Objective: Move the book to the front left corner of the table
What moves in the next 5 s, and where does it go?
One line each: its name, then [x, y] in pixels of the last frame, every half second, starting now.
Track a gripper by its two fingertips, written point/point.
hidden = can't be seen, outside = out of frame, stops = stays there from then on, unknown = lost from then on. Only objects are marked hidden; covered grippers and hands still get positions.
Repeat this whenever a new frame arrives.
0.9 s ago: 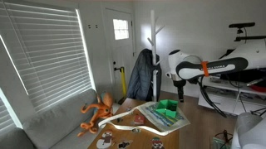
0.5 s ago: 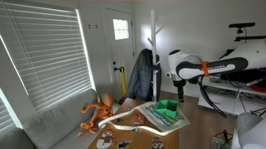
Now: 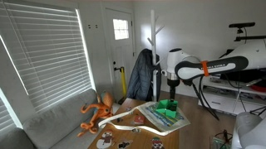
gripper: [173, 93]/[172, 101] [160, 100]/[160, 108] [158, 100]/[158, 108] [151, 106]/[150, 115] [146, 113]/[144, 121] [145, 113]/[143, 122] [142, 114]/[141, 123] [141, 115]/[139, 123] stops

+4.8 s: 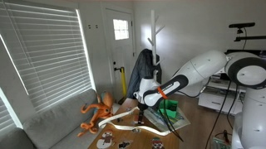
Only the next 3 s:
small red book: [139, 118] [144, 125] [150, 131] [156, 138] [158, 146] hidden hidden
gripper: [141, 117]/[139, 123] [146, 122]/[149, 129] [156, 130]/[163, 138] [153, 134]/[163, 142] [153, 147]/outside outside outside

